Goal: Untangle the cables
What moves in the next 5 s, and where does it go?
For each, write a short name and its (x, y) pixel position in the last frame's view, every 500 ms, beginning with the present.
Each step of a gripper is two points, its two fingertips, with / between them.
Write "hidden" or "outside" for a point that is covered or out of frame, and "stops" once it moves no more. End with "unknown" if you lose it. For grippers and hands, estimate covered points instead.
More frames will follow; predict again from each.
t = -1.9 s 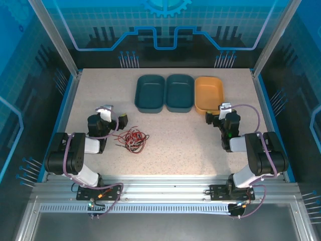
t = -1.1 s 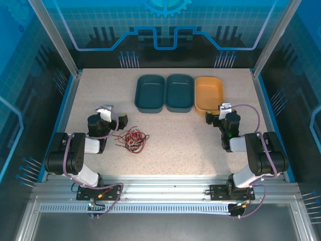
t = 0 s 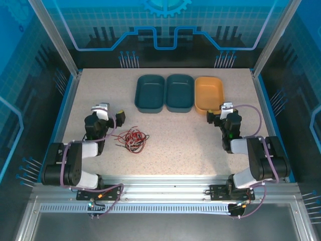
red cable: (133, 137) (133, 137) (133, 137) (141, 136) (154, 135) (167, 134) (177, 134) (175, 133) (174, 132) (173, 131) (172, 130)
red cable: (131, 138) (131, 138) (131, 138) (139, 138) (152, 137) (165, 136) (175, 137) stops
red cable: (134, 138) (134, 138) (134, 138) (142, 137) (155, 136) (168, 135) (178, 136) (176, 136) stops
red cable: (135, 143) (135, 143) (135, 143) (143, 142) (156, 141) (169, 141) (179, 142) (178, 142) (177, 142) stops
black cable: (134, 141) (134, 141) (134, 141) (141, 141) (154, 140) (166, 139) (175, 139) stops
white cable: (133, 140) (133, 140) (133, 140) (141, 140) (153, 139) (166, 138) (176, 139) stops
robot's left gripper: (106, 109)/(122, 111) (93, 105)/(110, 101) (103, 128)/(117, 120) (119, 143)/(131, 135) (136, 142)/(139, 141) (164, 139)/(165, 139) (173, 137)/(177, 136) (161, 131)/(170, 130) (152, 131)/(166, 128) (144, 130)/(158, 126) (142, 129)/(157, 125)
robot's right gripper: (211, 110)/(228, 109) (218, 109)/(237, 110) (212, 117)/(231, 121) (191, 120)/(210, 123) (187, 123)/(206, 126) (192, 125)/(209, 129) (193, 132)/(205, 135) (184, 135)/(190, 136) (176, 131)/(181, 132) (176, 132)/(178, 132) (178, 129)/(178, 129)

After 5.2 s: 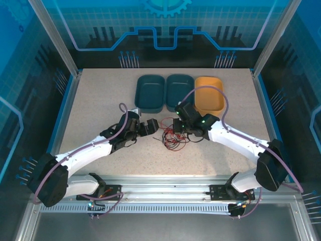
red cable: (172, 129) (169, 122) (170, 115) (169, 112) (168, 112) (169, 109) (171, 105) (176, 98) (187, 84) (197, 78) (200, 79)
red cable: (173, 138) (170, 134) (171, 131) (173, 128) (173, 127) (171, 130) (168, 133) (166, 135) stops
red cable: (175, 136) (171, 132) (172, 129) (173, 126) (174, 125) (174, 126) stops
red cable: (175, 141) (172, 137) (172, 133) (172, 131) (173, 131) (171, 133) (169, 135) stops
black cable: (173, 139) (169, 136) (169, 132) (171, 130) (172, 130) (171, 129) (169, 127) stops
white cable: (174, 139) (170, 135) (172, 132) (173, 131) (175, 130) (173, 131) (171, 133) stops
robot's left gripper: (141, 128)/(156, 124) (141, 125)/(155, 122) (147, 123)/(160, 123) (156, 129)/(163, 129) (161, 131)/(168, 132) (165, 131)/(171, 131) (158, 134)/(164, 132) (154, 134)/(159, 133) (149, 135)/(156, 133) (144, 133)/(158, 129) (139, 129)/(153, 127)
robot's right gripper: (176, 125)/(176, 125) (177, 118)/(177, 118) (178, 111)/(178, 111) (177, 107)/(177, 107) (176, 107)/(176, 107) (175, 109)/(175, 109) (180, 103)/(180, 103) (187, 93)/(187, 93) (198, 75)/(198, 75) (206, 66)/(206, 66) (222, 59)/(222, 59)

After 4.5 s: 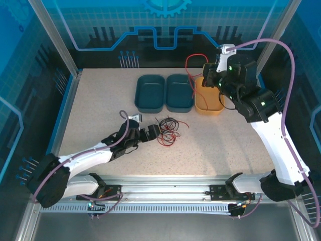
red cable: (197, 78) (200, 79) (203, 81) (206, 86) (209, 94) (207, 99) stops
robot's left gripper: (144, 132)/(158, 129) (139, 129)/(153, 127) (134, 129)/(148, 127) (131, 129)/(146, 127) (131, 130)/(146, 128) (131, 130)/(146, 128) (130, 131)/(146, 128) (129, 130)/(145, 127) (120, 135)/(133, 126) stops
robot's right gripper: (207, 66)/(207, 66) (222, 59)/(222, 59) (214, 67)/(214, 67) (216, 72)/(216, 72) (216, 85)/(216, 85) (213, 98)/(213, 98) (211, 95)/(218, 97) (196, 98)/(206, 98) (162, 126)/(173, 121) (153, 140)/(162, 133) (156, 139)/(160, 136)

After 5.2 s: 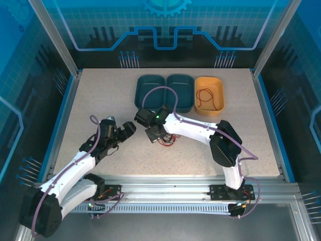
red cable: (165, 134) (162, 131) (164, 130) (165, 129) (165, 127) (165, 125) (166, 120) (170, 115) (176, 110) (183, 107) (189, 103)
red cable: (173, 128) (169, 131) (169, 132) (169, 133) (169, 132) (169, 131) (171, 129) (174, 126) (180, 128) (190, 134) (190, 134)
red cable: (167, 137) (162, 139) (164, 140) (165, 141) (165, 141) (164, 140) (163, 139) (160, 138) (156, 136) (151, 134) (151, 134)
black cable: (168, 128) (165, 132) (165, 133) (165, 134) (164, 133) (164, 132) (164, 131) (164, 130) (164, 129) (164, 127) (166, 129)
robot's left gripper: (121, 136)/(133, 127) (126, 132)/(139, 126) (136, 135)/(149, 131) (144, 137)/(155, 136) (151, 141)/(161, 140) (152, 141)/(160, 140) (153, 140)/(158, 139) (150, 140)/(154, 139) (147, 138)/(148, 138) (140, 138)/(140, 138) (140, 138)/(140, 138)
robot's right gripper: (159, 134)/(159, 134) (161, 124)/(161, 124) (162, 123)/(162, 123) (167, 121)/(167, 121) (166, 118)/(166, 118) (165, 117)/(165, 117) (165, 108)/(165, 108) (173, 101)/(173, 101) (186, 98)/(186, 98) (199, 95)/(199, 95) (209, 87)/(209, 87)

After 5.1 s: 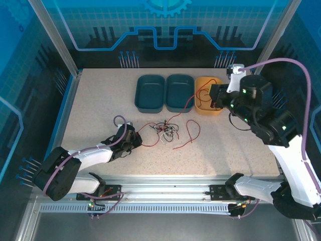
red cable: (191, 102) (191, 95) (192, 86) (198, 69) (207, 54) (213, 64) (212, 76) (206, 90) (207, 93) (209, 96) (210, 98)
black cable: (166, 130) (171, 130) (171, 131) (170, 134) (171, 138) stops
white cable: (168, 133) (173, 134) (175, 135) (175, 138) (174, 142) stops
robot's right gripper: (212, 86)/(212, 86) (215, 77)/(215, 77) (202, 61)/(202, 61) (209, 39)/(209, 39) (222, 26)/(222, 26) (226, 39)/(226, 39) (215, 49)/(215, 49) (219, 67)/(219, 67) (225, 85)/(225, 85) (216, 89)/(216, 89) (211, 95)/(211, 95)

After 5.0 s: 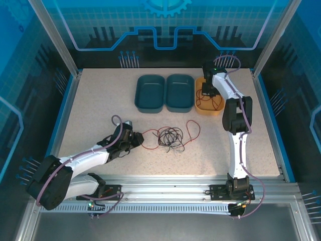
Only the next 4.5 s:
red cable: (190, 134) (190, 134) (190, 134) (190, 134) (190, 134) (190, 134) (190, 133) (189, 133) (191, 129) (196, 116)
robot's left gripper: (138, 139)/(142, 137) (135, 139)/(143, 136) (131, 140)/(145, 135) stops
robot's right gripper: (211, 95)/(211, 95) (204, 95)/(210, 96) (201, 94)/(220, 94) (194, 123)/(212, 124) (193, 131)/(206, 133) (195, 130)/(203, 131) (196, 130)/(200, 130) (197, 129)/(197, 129) (201, 120)/(201, 120) (207, 102)/(207, 102)

